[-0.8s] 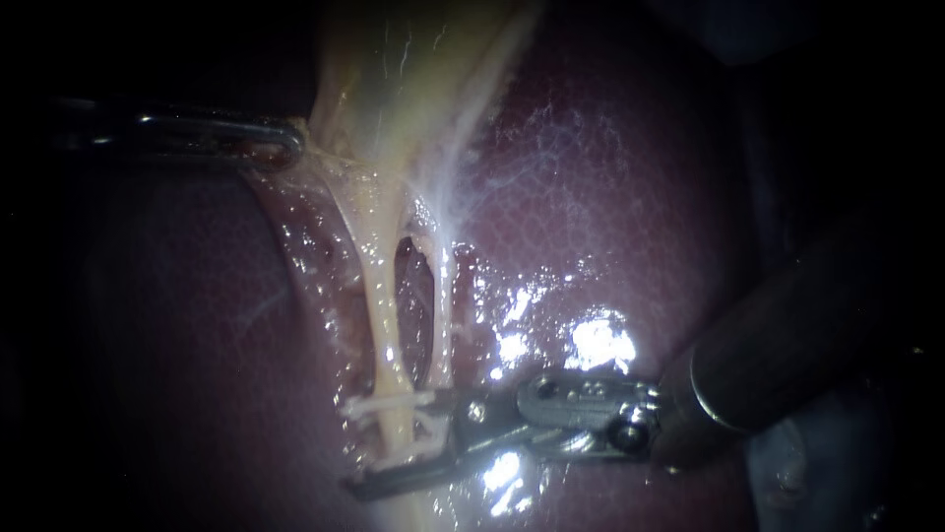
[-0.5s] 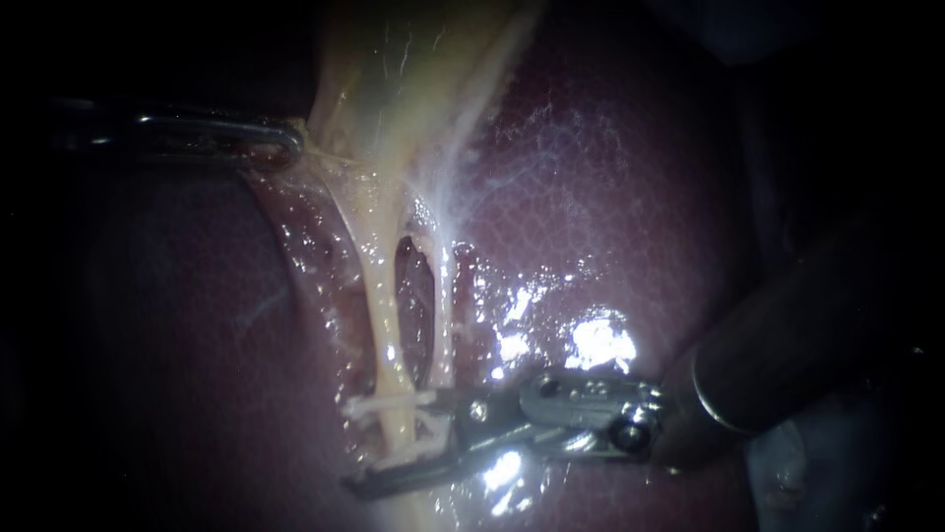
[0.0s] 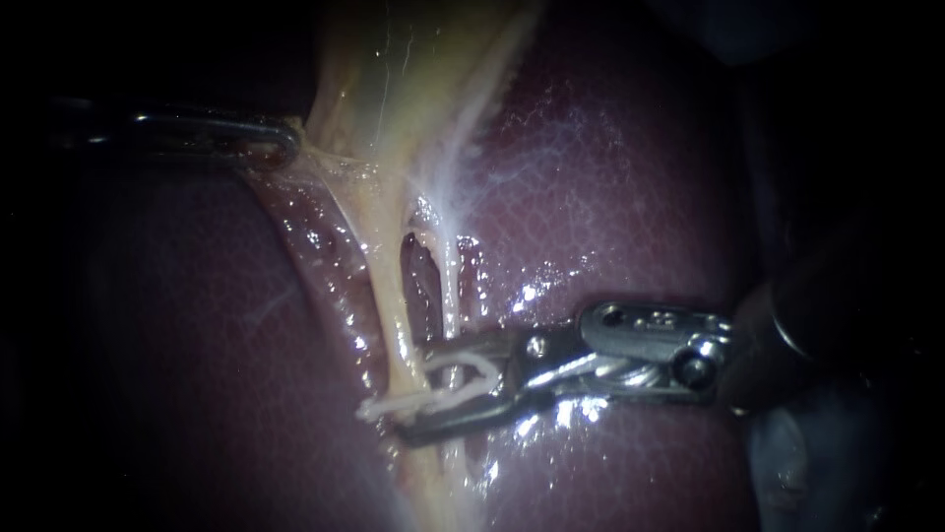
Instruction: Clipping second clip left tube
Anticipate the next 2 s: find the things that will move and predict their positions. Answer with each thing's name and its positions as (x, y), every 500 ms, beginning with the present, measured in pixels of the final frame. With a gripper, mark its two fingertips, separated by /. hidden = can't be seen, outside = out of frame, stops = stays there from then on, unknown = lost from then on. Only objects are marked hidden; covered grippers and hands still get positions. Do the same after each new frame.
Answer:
white surgical clip: (434, 384) (422, 372) (389, 366) (374, 374) (372, 379)
yellowish cystic duct tube: (397, 341) (396, 340) (370, 339) (374, 341) (379, 341)
right gripper (clip applier): (397, 434)/(415, 352) (376, 412)/(390, 334) (342, 407)/(349, 344) (327, 422)/(327, 364) (324, 421)/(317, 375)

